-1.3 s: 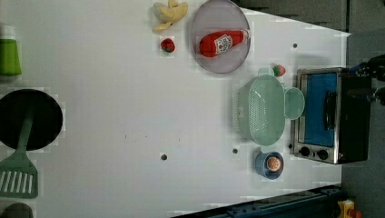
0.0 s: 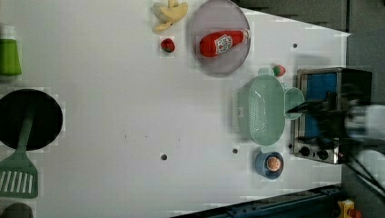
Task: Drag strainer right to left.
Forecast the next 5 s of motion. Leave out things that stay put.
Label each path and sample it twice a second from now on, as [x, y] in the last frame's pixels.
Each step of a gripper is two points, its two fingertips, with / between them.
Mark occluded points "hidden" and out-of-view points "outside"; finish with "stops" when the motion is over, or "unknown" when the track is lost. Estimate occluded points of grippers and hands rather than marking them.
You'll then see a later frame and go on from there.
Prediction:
green oval strainer: [260, 110] [260, 110] [260, 111] [253, 111] [240, 115] [225, 117] [208, 119] [191, 119] [176, 115] [160, 113] [158, 114]
black robot gripper: [286, 112]/[298, 141] [257, 111]/[261, 136] [249, 104]/[251, 130] [242, 104]/[244, 130] [230, 107]/[232, 133] [212, 106]/[212, 133] [192, 107]/[193, 135] [174, 106]/[175, 135] [156, 103]/[156, 133] [137, 102]/[137, 132] [144, 107]/[149, 138]

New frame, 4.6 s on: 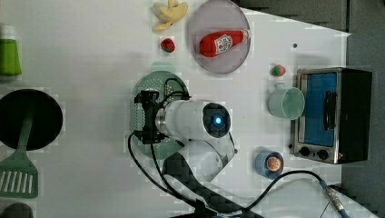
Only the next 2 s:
black robot gripper: [135, 100]/[135, 132] [148, 110]/[155, 140] [195, 98]/[206, 129] [250, 73]/[260, 108] outside

